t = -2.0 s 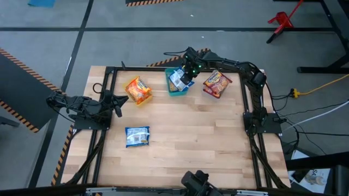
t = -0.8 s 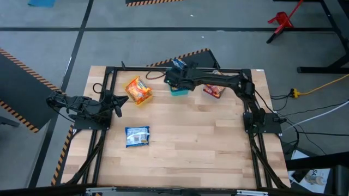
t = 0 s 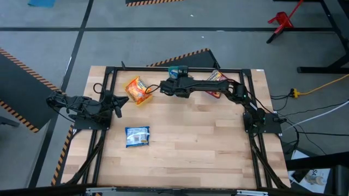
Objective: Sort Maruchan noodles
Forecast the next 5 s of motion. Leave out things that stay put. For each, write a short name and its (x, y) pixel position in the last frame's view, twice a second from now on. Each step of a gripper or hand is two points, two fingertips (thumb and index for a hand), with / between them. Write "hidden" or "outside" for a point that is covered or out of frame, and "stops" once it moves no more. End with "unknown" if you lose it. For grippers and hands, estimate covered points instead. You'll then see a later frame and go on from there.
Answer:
blue noodle packet: (177, 78) (181, 80) (185, 80) (187, 80) (187, 80) (187, 80) (187, 80) (187, 81) (186, 80) stops
teal plastic container: (178, 81) (182, 81) (185, 81) stops
human hand: outside outside outside (183, 193)/(185, 182) (188, 191)/(192, 178) (200, 195)/(204, 188) outside outside outside outside outside
robot's right gripper: (183, 77)/(184, 75) (176, 88)/(177, 82) (173, 84)/(174, 77) (174, 80)/(174, 73) (178, 68)/(179, 61) (188, 78)/(190, 71) (188, 87)/(190, 80) (178, 80)/(180, 74) (184, 85)/(186, 78) (184, 87)/(186, 81) (185, 83)/(187, 79)

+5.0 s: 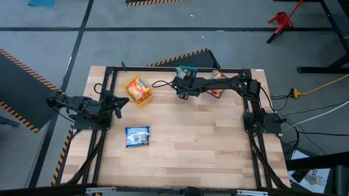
human hand: outside outside outside outside outside (193, 195)/(196, 189) (196, 190)/(201, 177) outside outside outside outside
robot's right gripper: (185, 83)/(187, 79) (187, 78)/(187, 76) (189, 80)/(190, 78) (189, 81)/(190, 79) (184, 88)/(185, 82) (179, 81)/(181, 73) (183, 73)/(186, 67) (166, 85)/(168, 79) (153, 121)/(151, 112) (148, 131)/(145, 122) (148, 132)/(146, 124)

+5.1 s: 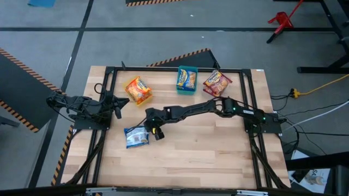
blue noodle packet: (137, 137) (136, 137) (137, 136) (137, 136) (138, 136) (138, 135) (141, 130) (148, 122) (169, 105) (181, 92) (183, 91)
robot's right gripper: (148, 132)/(145, 125) (146, 128)/(146, 128) (147, 122)/(147, 122) (146, 127)/(145, 122) (148, 132)/(145, 122) (147, 128)/(146, 126) (149, 124)/(149, 124) (155, 117)/(155, 117) (167, 98)/(167, 98) (180, 74)/(180, 74) (176, 89)/(179, 83)

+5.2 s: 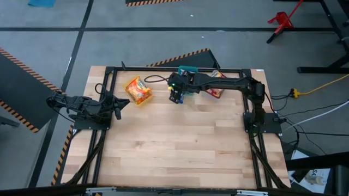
blue noodle packet: (184, 91) (184, 90) (185, 89) (184, 85) (184, 77) (186, 80) stops
robot's right gripper: (173, 92)/(179, 83) (174, 95)/(179, 86) (177, 92)/(178, 89) (174, 89)/(175, 87) (181, 72)/(181, 70) (184, 75)/(184, 72) (186, 76)/(186, 74) (189, 79)/(189, 77) (186, 81)/(187, 73) (188, 85)/(189, 75) (185, 96)/(188, 86)

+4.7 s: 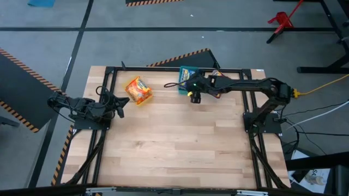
robot's left gripper: (129, 98)/(129, 99) (130, 101)/(131, 102) (123, 95)/(123, 97) (130, 107)/(129, 109) (135, 111)/(134, 112) (136, 115)/(136, 116) (136, 115)/(136, 117) (136, 114)/(136, 116) (137, 111)/(136, 112) stops
robot's right gripper: (190, 89)/(192, 79) (187, 92)/(192, 83) (197, 95)/(198, 85) (209, 99)/(210, 90) (211, 105)/(212, 96) (220, 105)/(216, 96) (229, 100)/(226, 92) (221, 110)/(218, 102) (218, 107)/(218, 100) stops

